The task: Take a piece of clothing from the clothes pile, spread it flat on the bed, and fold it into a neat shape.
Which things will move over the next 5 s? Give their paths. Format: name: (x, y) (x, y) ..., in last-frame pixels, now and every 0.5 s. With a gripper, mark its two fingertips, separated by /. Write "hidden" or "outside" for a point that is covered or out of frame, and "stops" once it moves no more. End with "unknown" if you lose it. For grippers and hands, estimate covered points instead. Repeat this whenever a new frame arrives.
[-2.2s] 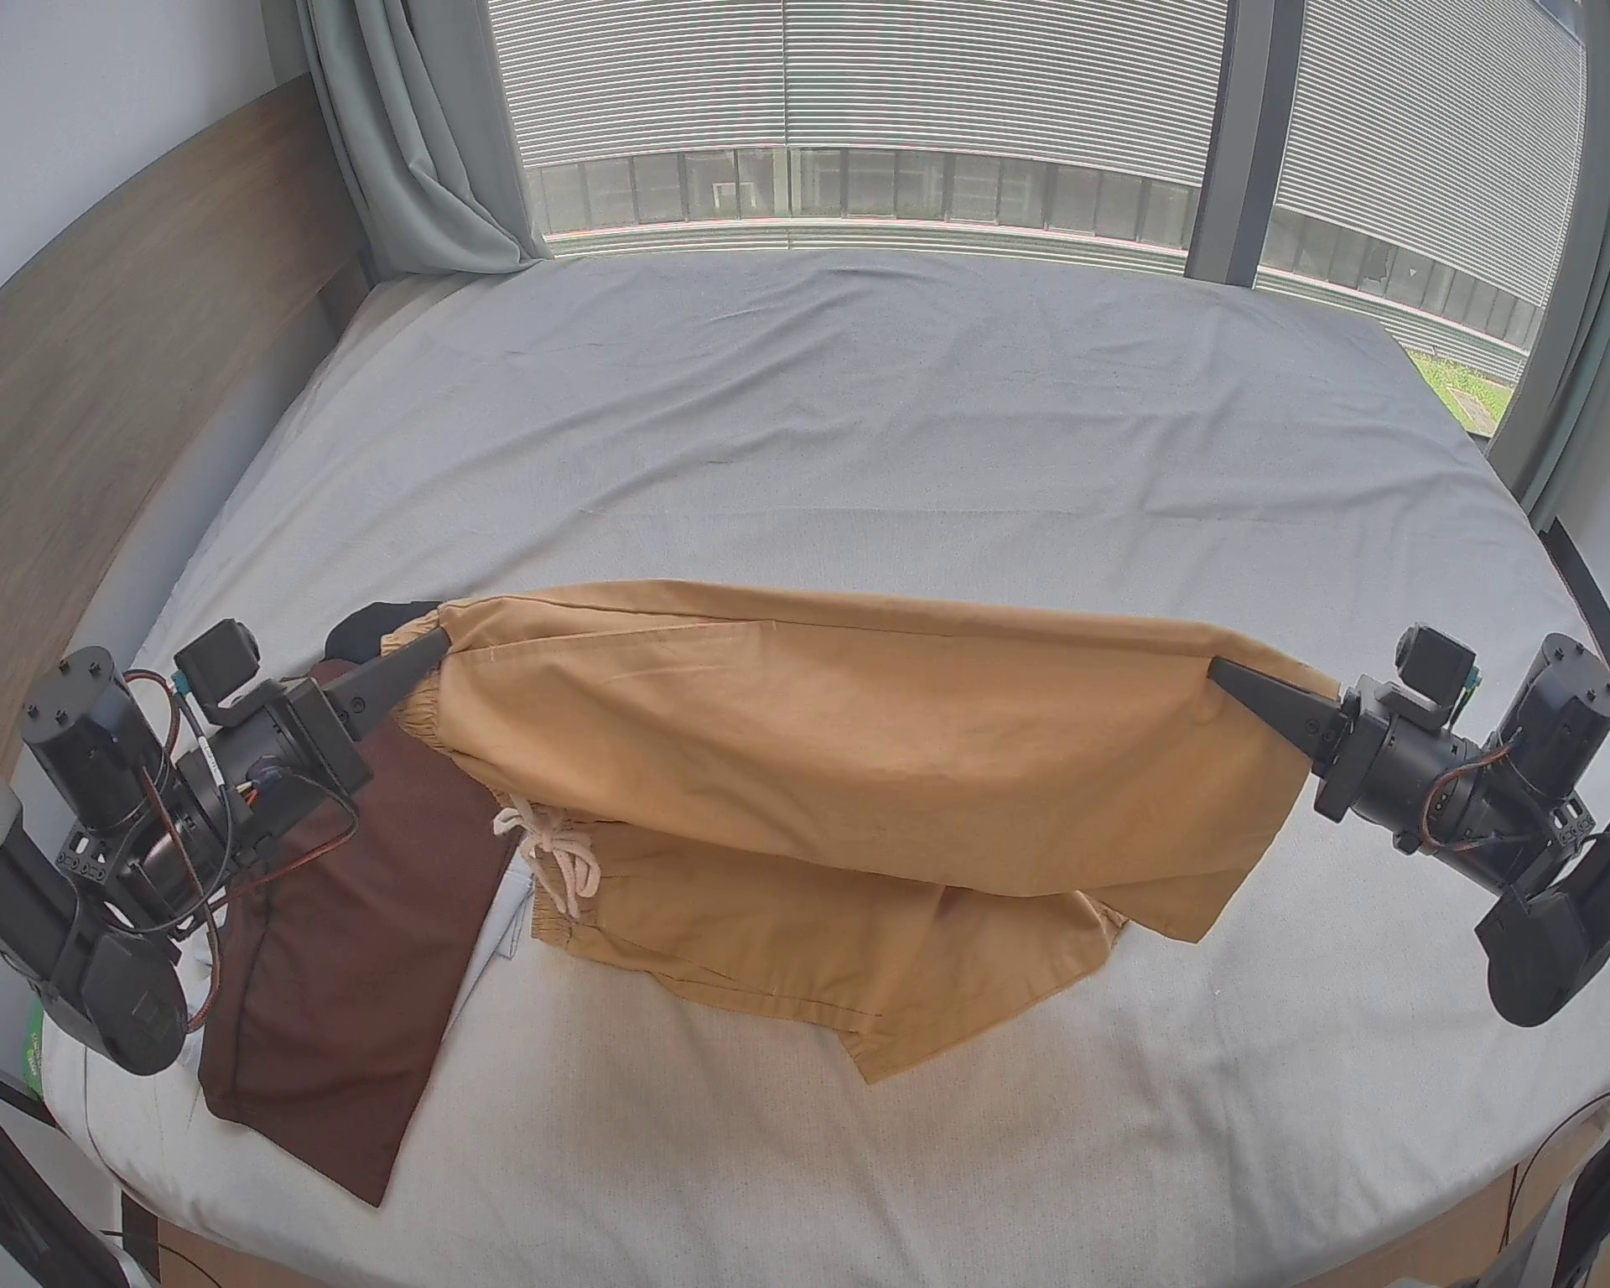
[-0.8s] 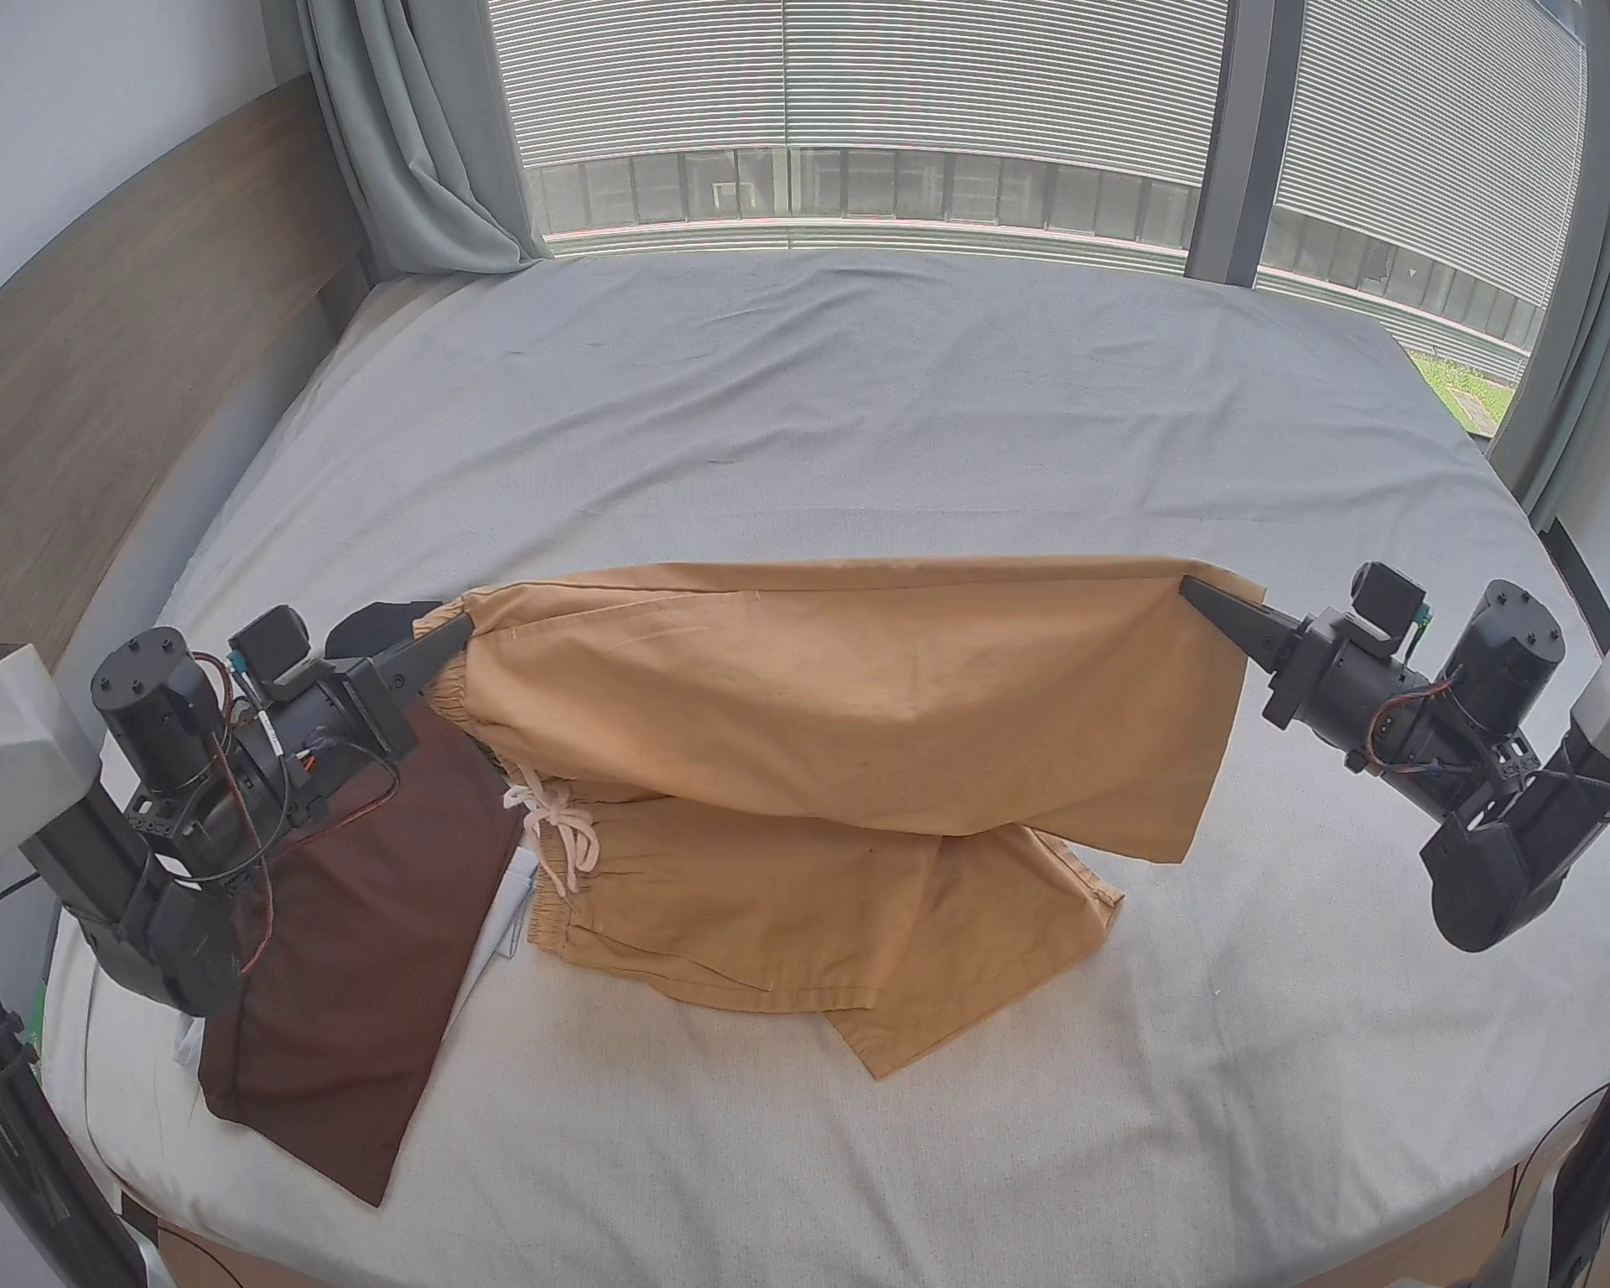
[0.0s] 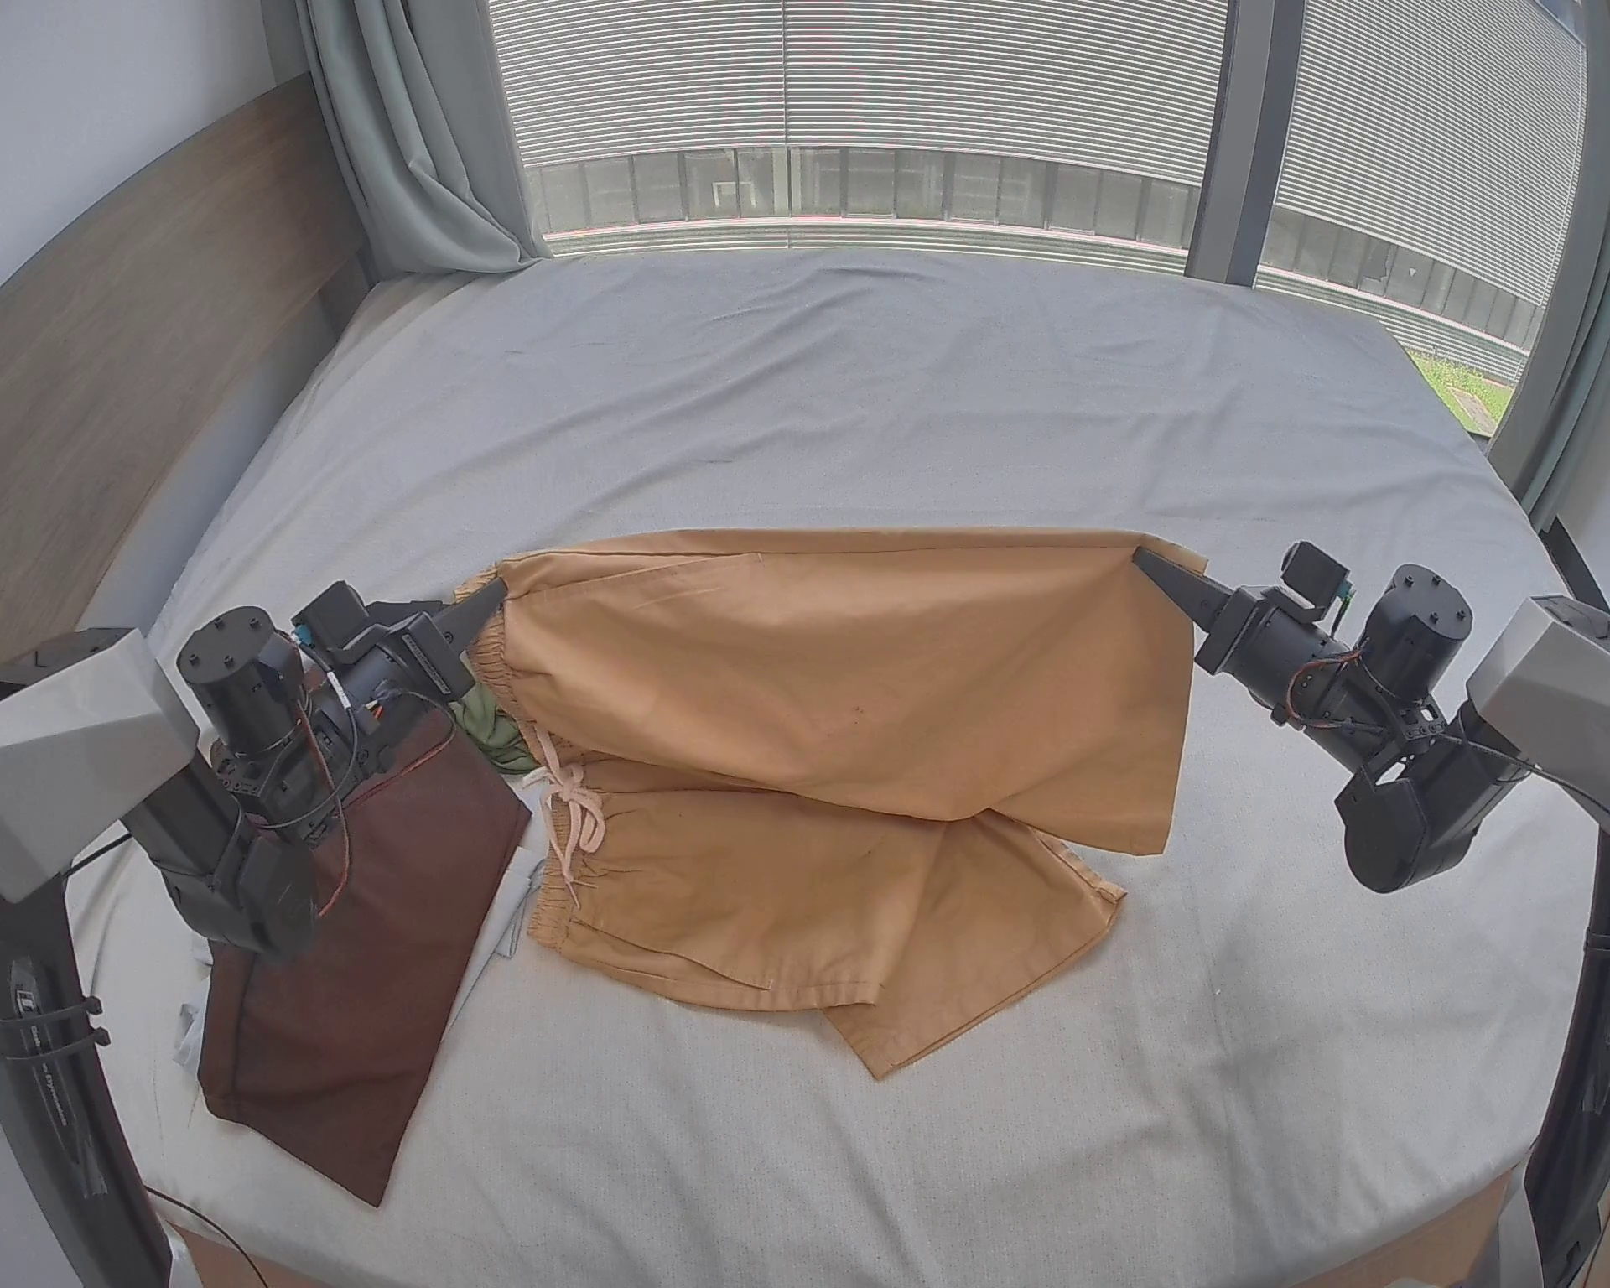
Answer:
tan drawstring shorts: (833, 752) (830, 752) (826, 751) (818, 757) (815, 773) (815, 790) stops
robot's left gripper: (495, 593)/(499, 592) (514, 583)/(517, 580) (527, 589)/(530, 587) (523, 591)/(526, 589) (507, 616)/(560, 577) (493, 665)/(550, 625) (456, 678)/(520, 659) (445, 714)/(504, 705) (455, 788)/(526, 805) (471, 832)/(541, 857) (475, 849)/(546, 876)
robot's right gripper: (1141, 551)/(1143, 552) (1126, 542)/(1128, 543) (1110, 532)/(1112, 532) (1098, 527)/(1100, 527) (1065, 535)/(1113, 543) (1081, 613)/(1133, 619) (1127, 651)/(1178, 652) (1117, 754)/(1176, 749) (1111, 797)/(1173, 792) (1106, 834)/(1170, 831) (1090, 889)/(1154, 893)

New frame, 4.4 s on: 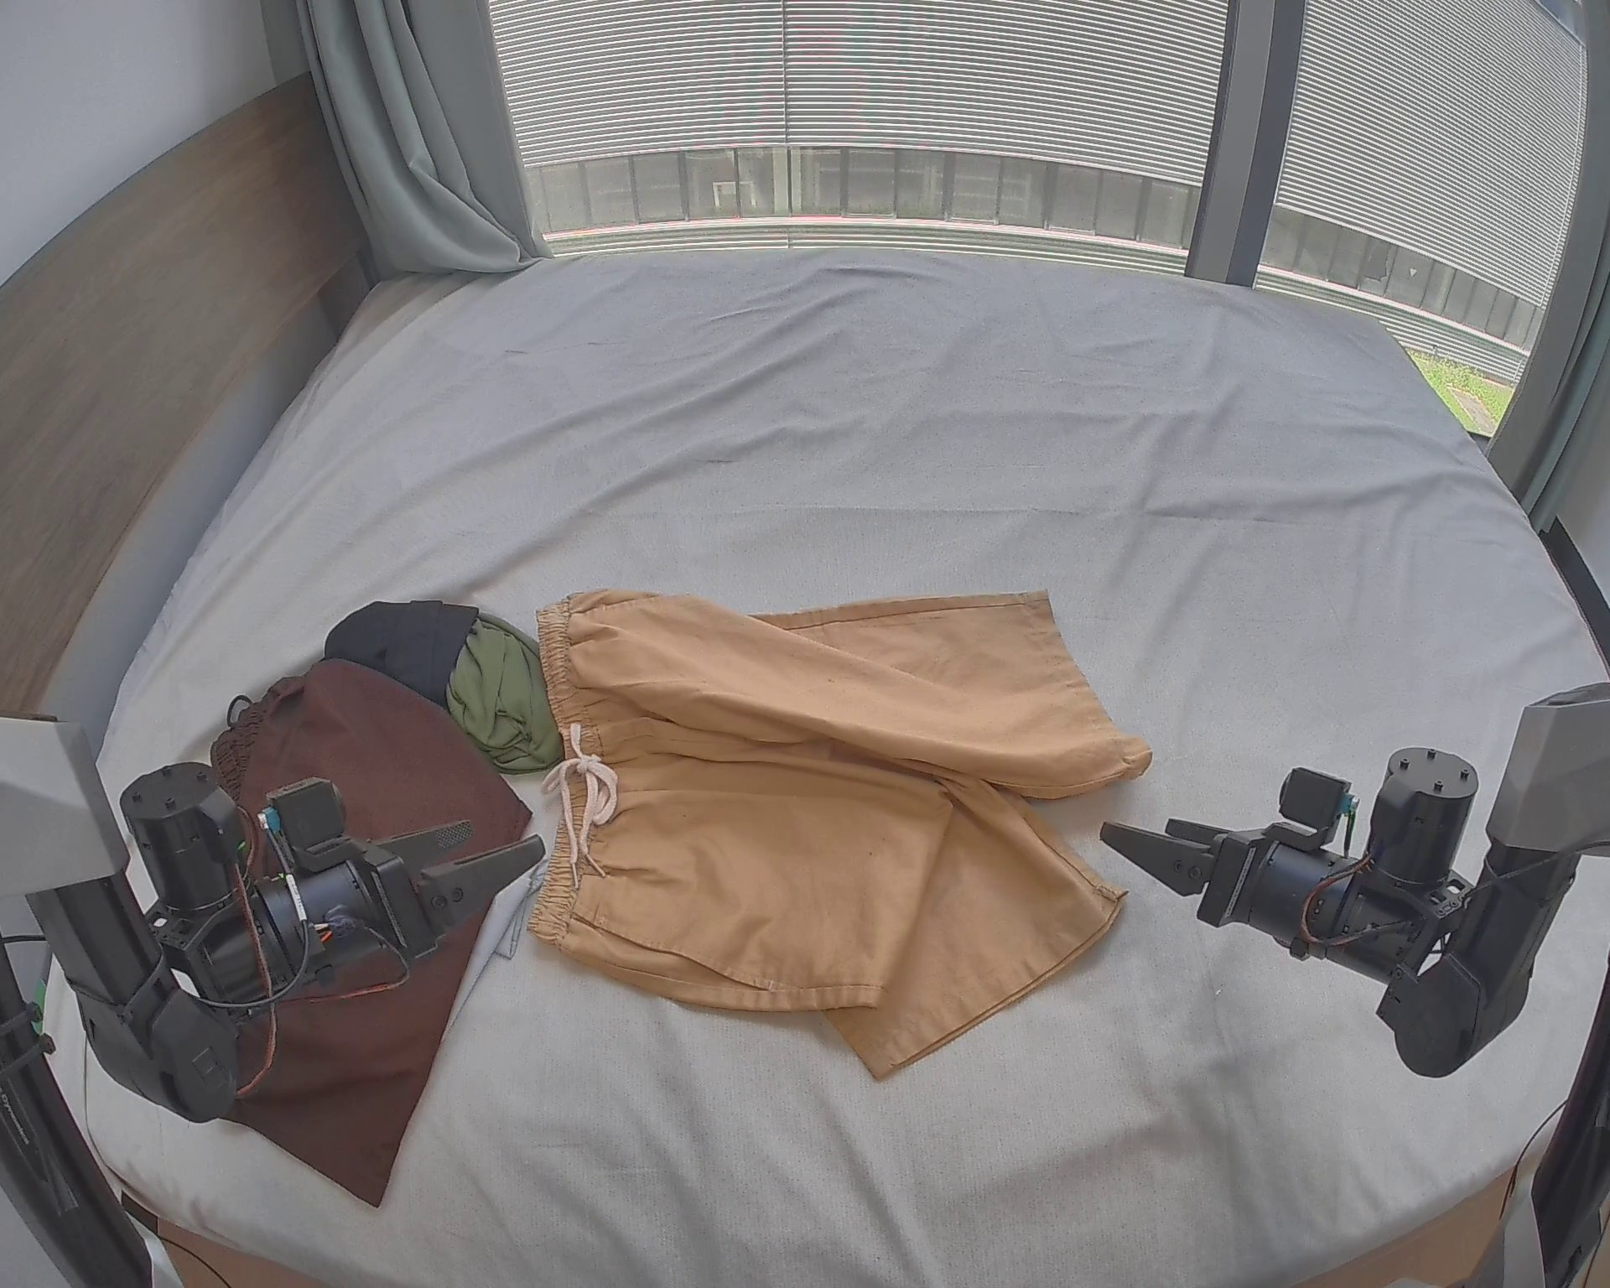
robot's left gripper: (471, 830)/(538, 849) (474, 847)/(545, 873) (475, 852)/(546, 880) (475, 855)/(546, 883) (475, 854)/(546, 881) (476, 855)/(547, 883) stops
robot's right gripper: (1108, 824)/(1171, 821) (1093, 879)/(1157, 881) (1077, 887)/(1134, 910) (1071, 899)/(1115, 916) (1119, 874)/(1122, 876) (1138, 817)/(1141, 819) (1139, 805)/(1142, 807) (1113, 818)/(1174, 843) (1077, 925)/(1145, 928) (1054, 973)/(1124, 971) (1024, 1008)/(1096, 1004)

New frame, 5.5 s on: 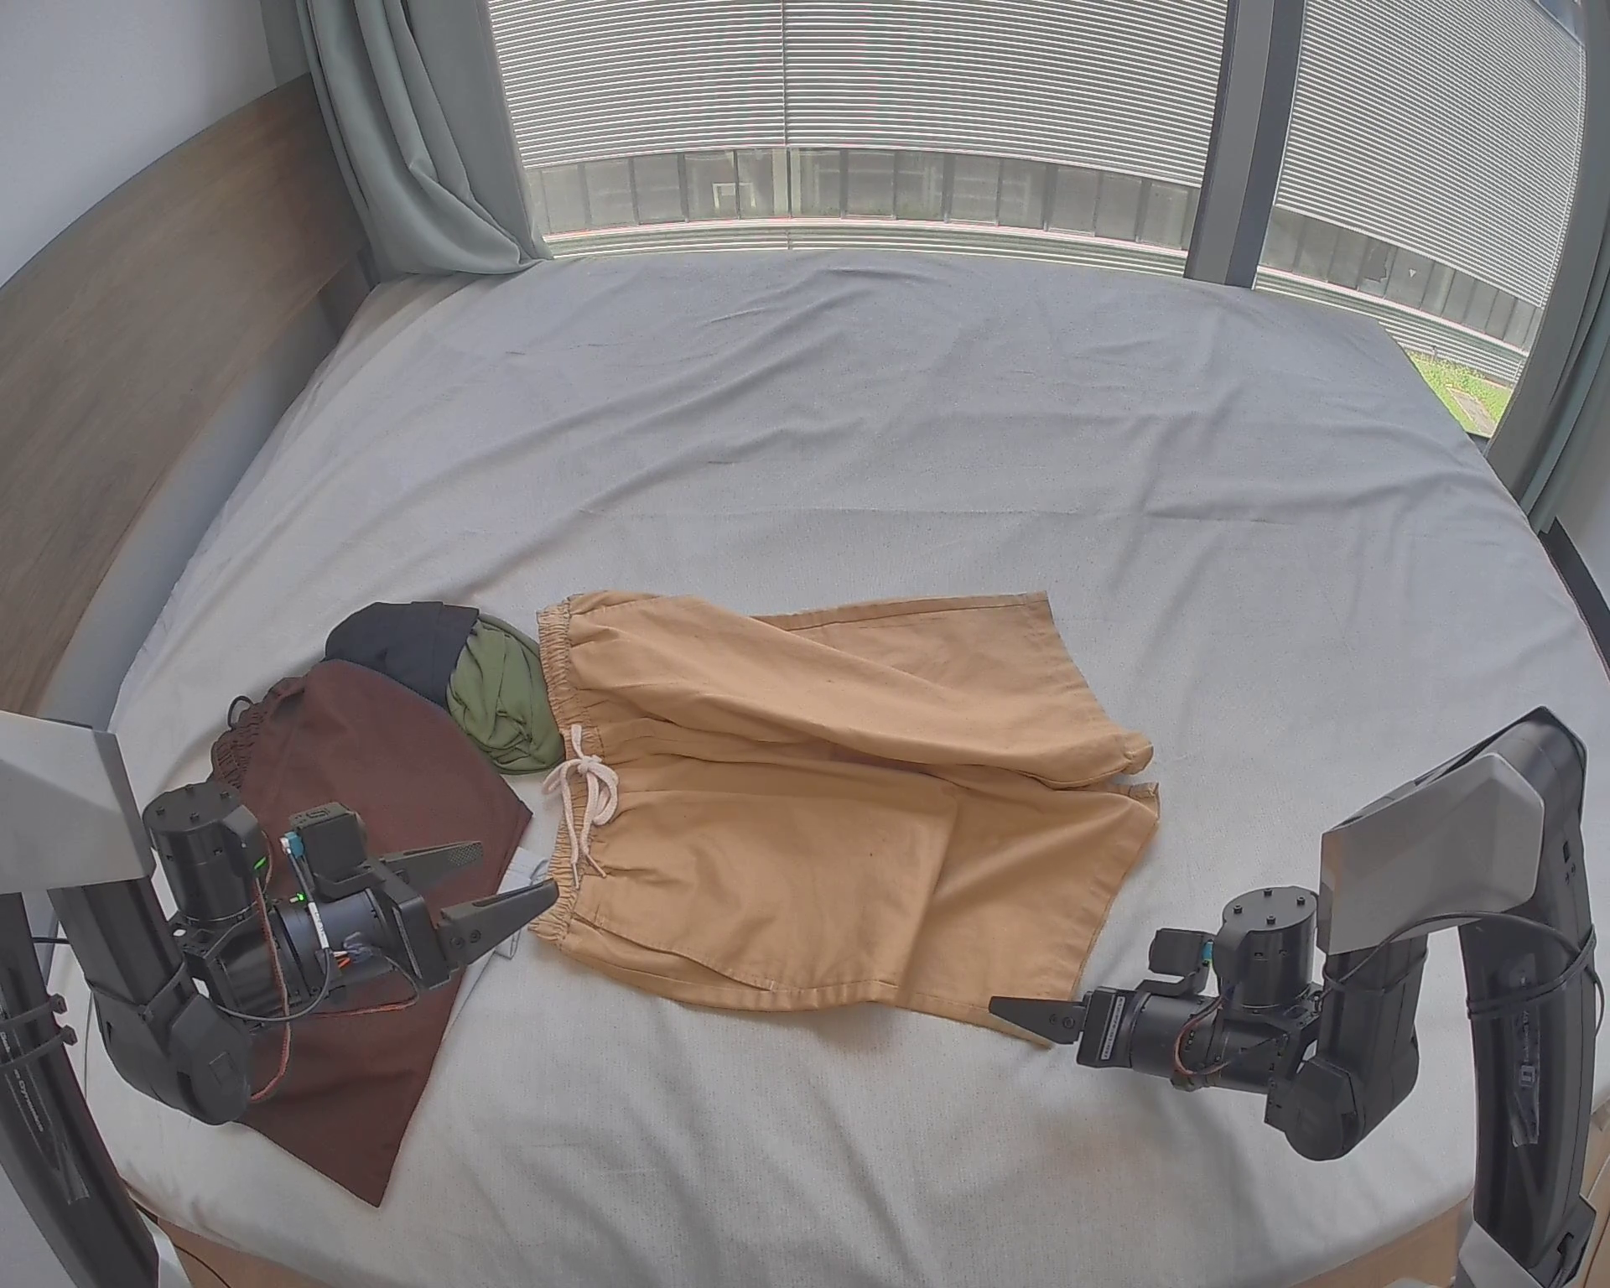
tan drawstring shorts: (835, 795) (836, 795) (840, 800) (845, 805) (845, 805) (845, 805) (845, 805) (845, 805) (845, 805) (848, 808) (848, 830)
robot's left gripper: (482, 851)/(553, 891) (482, 851)/(553, 891) (487, 866)/(558, 905) (495, 876)/(566, 912) (499, 890)/(570, 924) (506, 907)/(576, 938) (515, 913)/(587, 936) (539, 926)/(610, 935) (544, 925)/(606, 930) (568, 928)/(574, 928) (558, 959)/(564, 960)
robot's right gripper: (993, 1006)/(1063, 1011) (1025, 1013)/(1029, 1013) (1064, 1017)/(1068, 1017) (1107, 1000)/(1111, 1000) (1107, 992)/(1111, 992) (1106, 992)/(1110, 992) (1106, 991)/(1110, 991) (1106, 989)/(1110, 989) (1105, 991)/(1110, 991) (1114, 1003)/(1118, 1003) (1138, 1037)/(1142, 1036)

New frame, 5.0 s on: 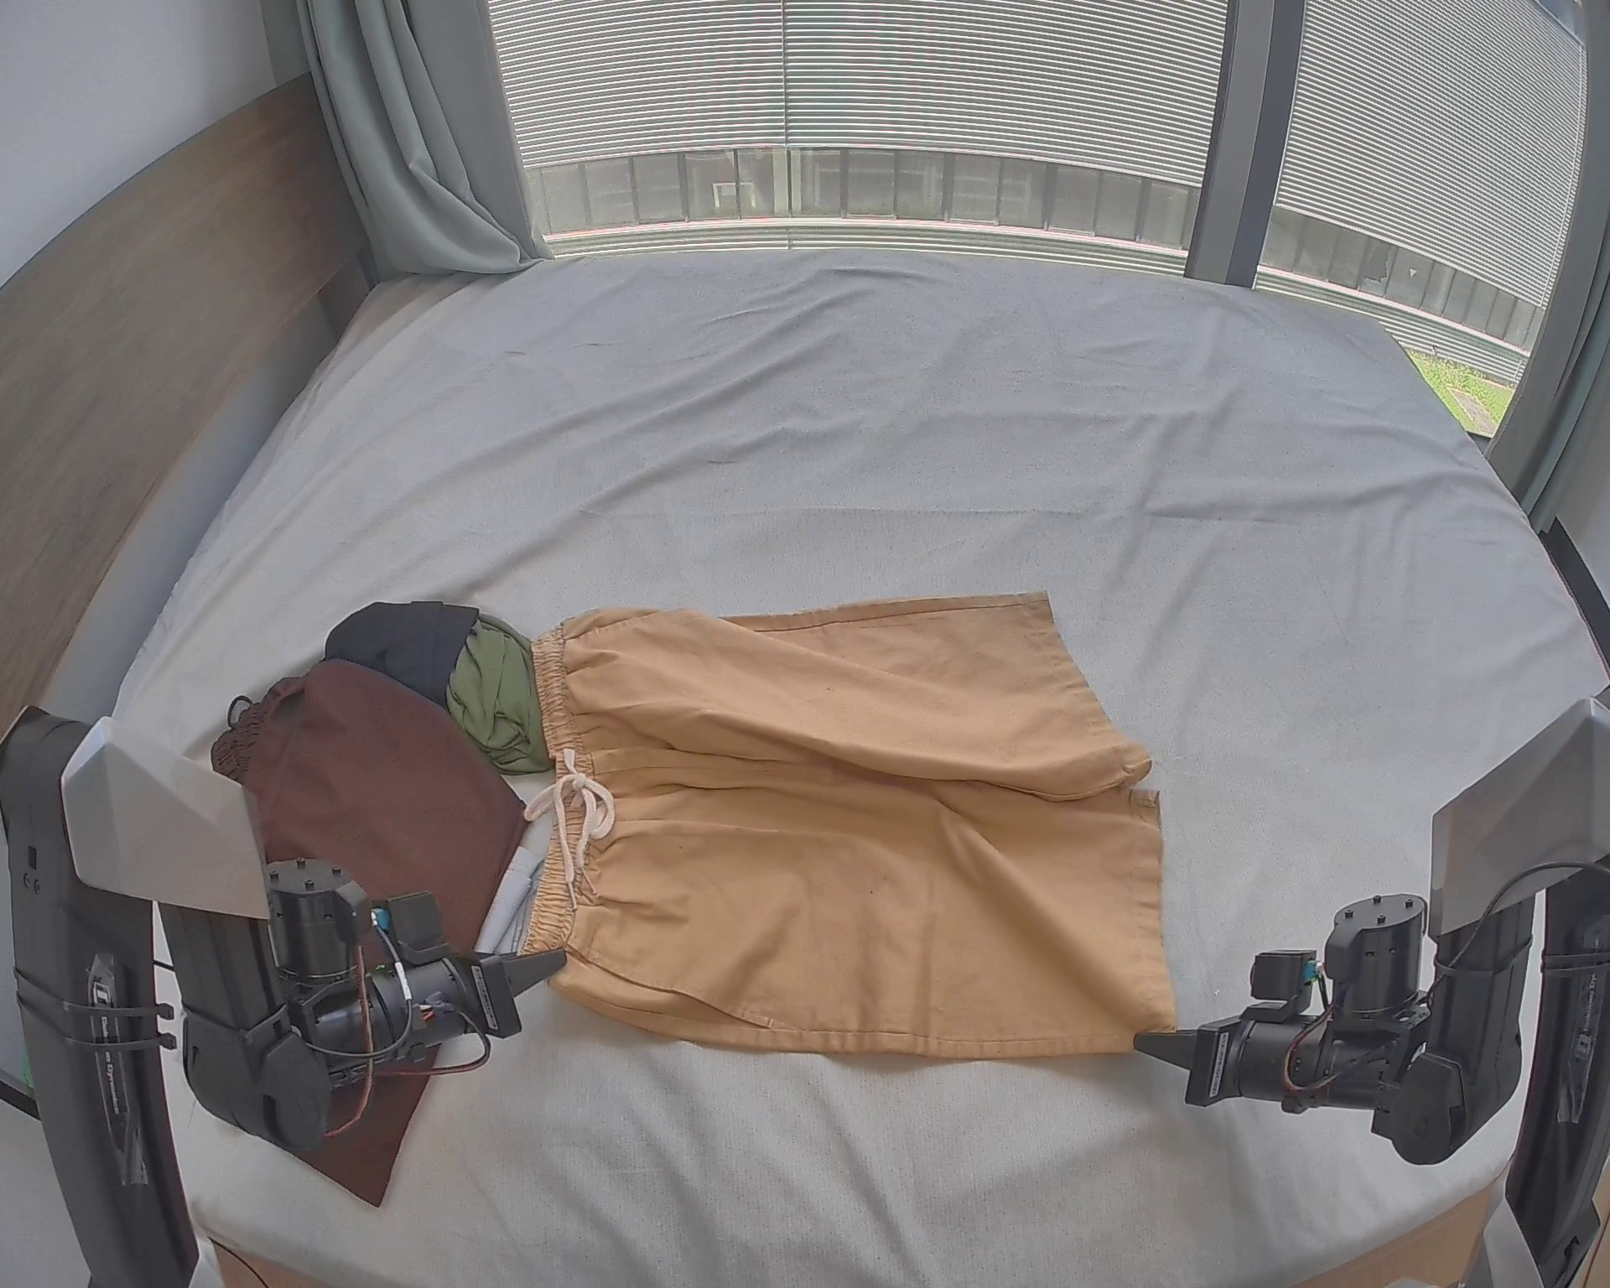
tan drawstring shorts: (848, 830) (848, 853) (845, 863) (843, 870) (843, 874) (843, 871) (845, 852) (850, 821) (852, 796) (846, 777) (838, 757)
robot's left gripper: (558, 959)/(564, 960) (546, 1001)/(553, 1002) (530, 1022)/(537, 1024) (525, 1046)/(531, 1049) (523, 1060)/(530, 1062) (523, 1039)/(530, 1042) (539, 967)/(546, 969) (529, 870)/(535, 872) (516, 820)/(521, 821) (504, 799)/(510, 799) (489, 767)/(494, 767)
robot's right gripper: (1138, 1037)/(1142, 1036) (1151, 1066)/(1156, 1064) (1154, 1079)/(1158, 1077) (1155, 1081)/(1159, 1079) (1156, 1083)/(1160, 1081) (1159, 1064)/(1163, 1062) (1170, 1023)/(1174, 1020) (1188, 976)/(1192, 973) (1201, 946)/(1204, 943) (1214, 908)/(1218, 905) (1211, 827)/(1214, 825)

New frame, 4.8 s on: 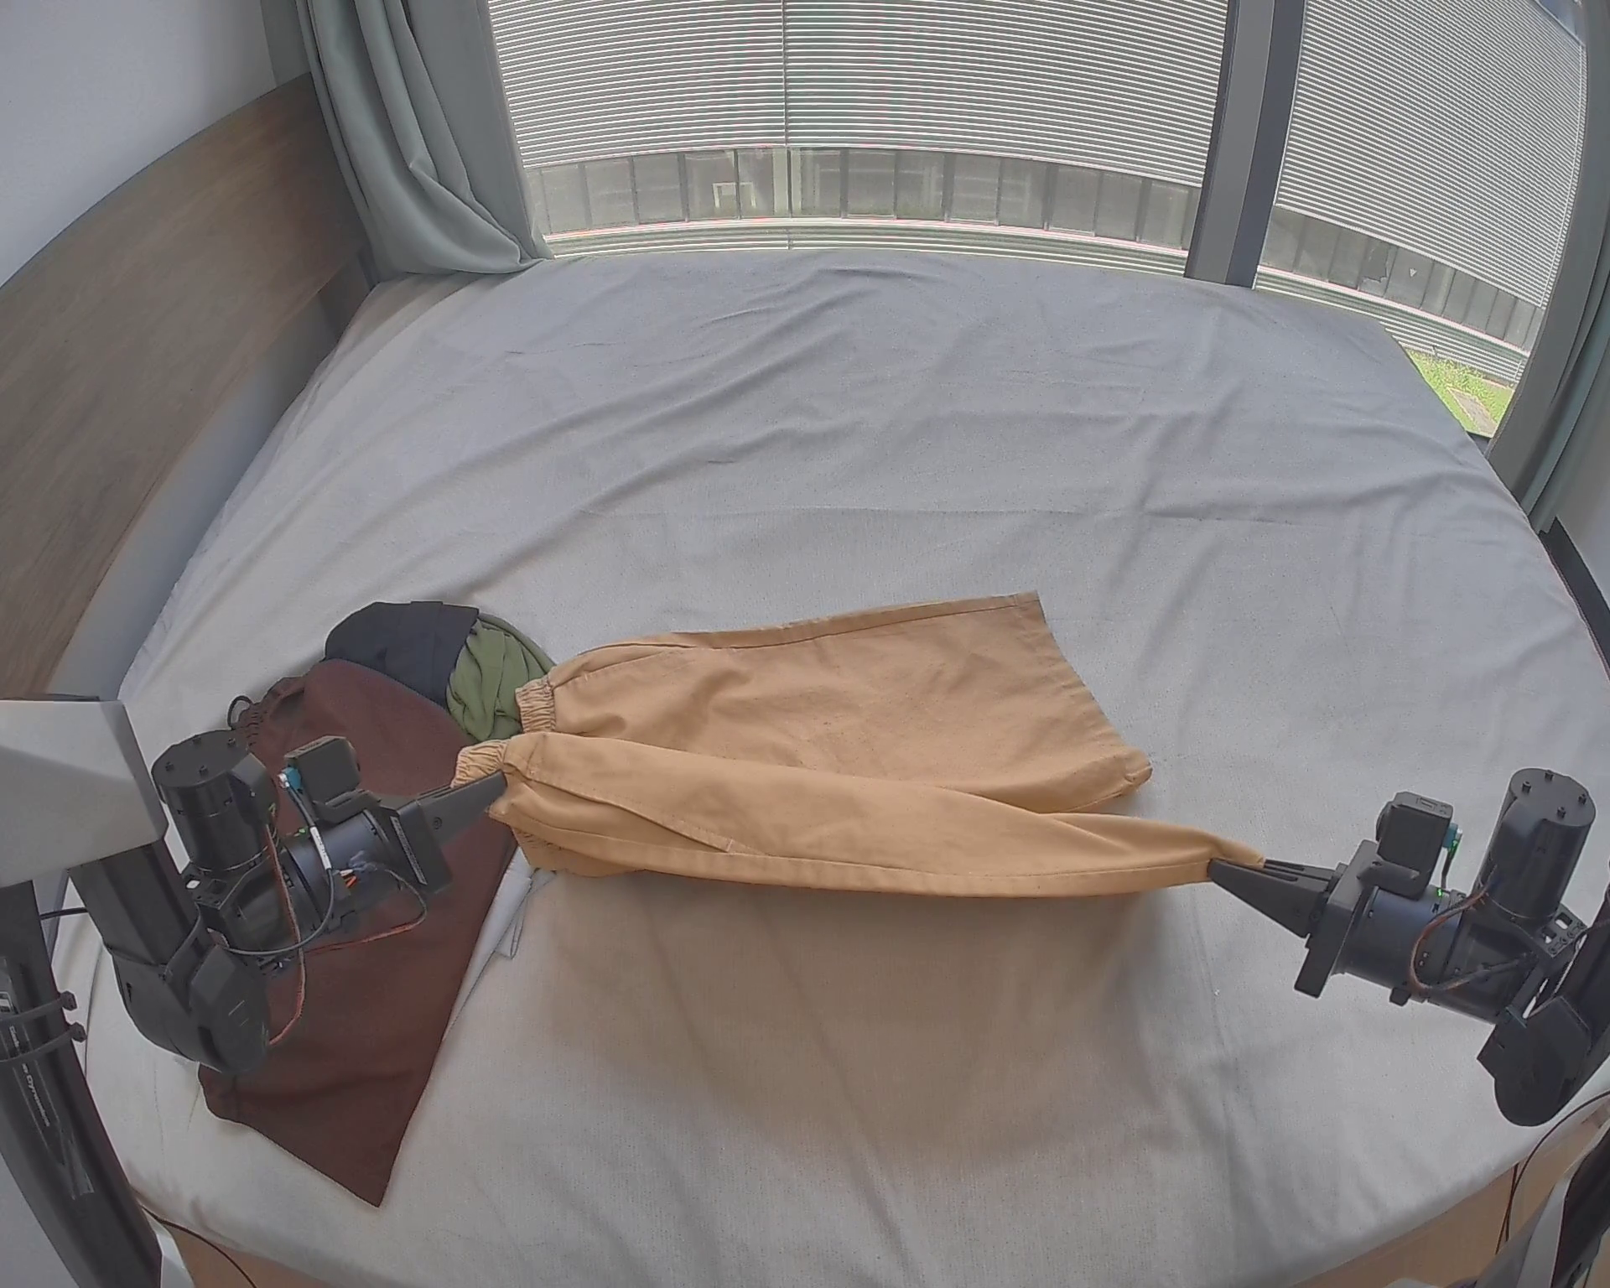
tan drawstring shorts: (840, 762) (835, 750) (839, 742) (842, 734) (847, 726) (853, 721) (855, 719) (852, 716) (844, 713) (827, 718) (825, 719)
robot's left gripper: (494, 781)/(500, 782) (486, 758)/(492, 759) (488, 758)/(494, 758) (488, 738)/(493, 737) (499, 721)/(505, 719) (507, 685)/(512, 683) (520, 670)/(525, 667) (528, 671)/(532, 668) (524, 670)/(529, 668) (496, 679)/(554, 648) (482, 677)/(543, 642)
robot's right gripper: (1213, 863)/(1217, 860) (1209, 807)/(1212, 805) (1201, 750)/(1205, 748) (1176, 651)/(1180, 650) (1157, 585)/(1161, 584) (1131, 550)/(1135, 550) (1113, 545)/(1116, 546) (1089, 533)/(1093, 533) (1069, 543)/(1072, 543) (1029, 557)/(1088, 558) (1028, 595)/(1096, 604)

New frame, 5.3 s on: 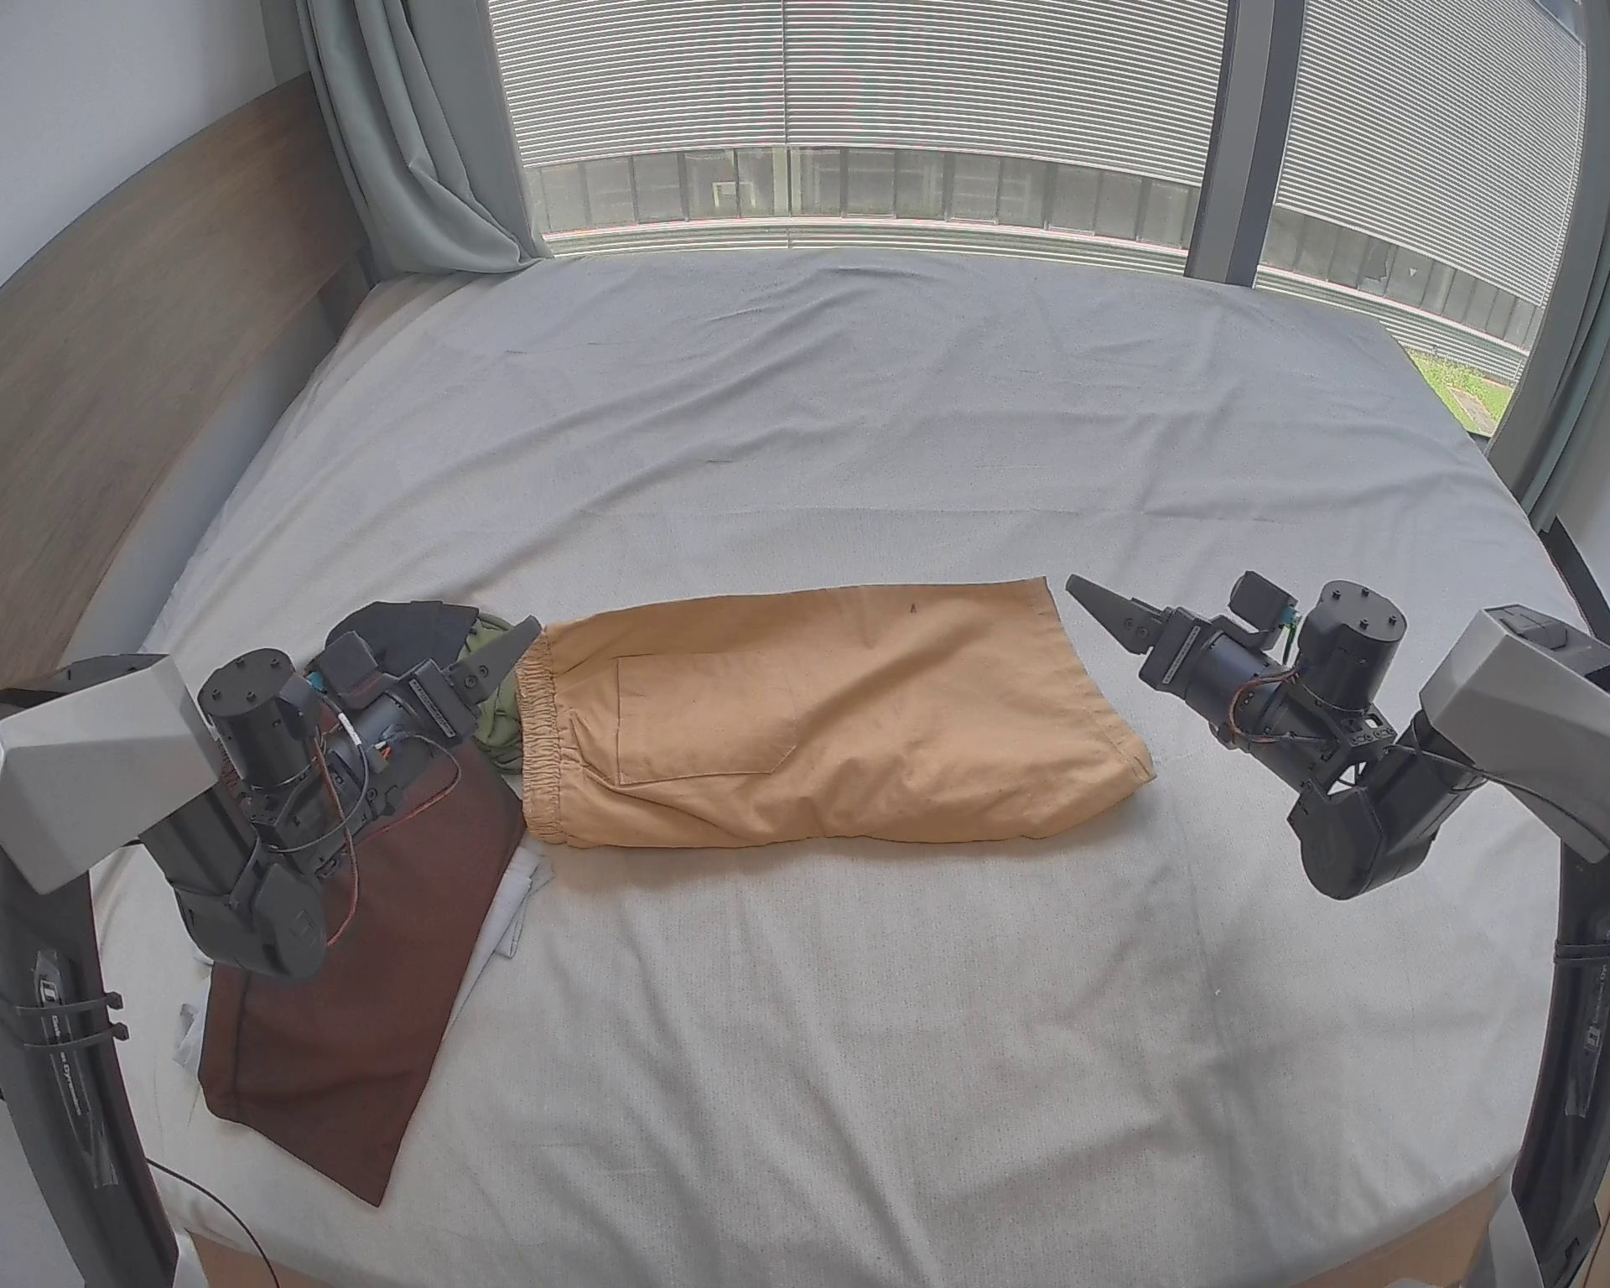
robot's left gripper: (474, 665)/(535, 631) (481, 649)/(549, 628) (481, 648)/(554, 636) (475, 646)/(557, 653) (486, 665)/(570, 687) (493, 676)/(578, 698) stops
robot's right gripper: (1074, 578)/(1133, 600) (1110, 551)/(1163, 575) (1134, 532)/(1184, 557) (1084, 580)/(1139, 601) (1017, 721)/(1081, 729) (991, 801)/(1058, 806) (985, 834)/(1052, 839) (964, 803)/(1032, 816) (923, 775)/(988, 795) (912, 781)/(977, 801) (944, 797)/(949, 799)

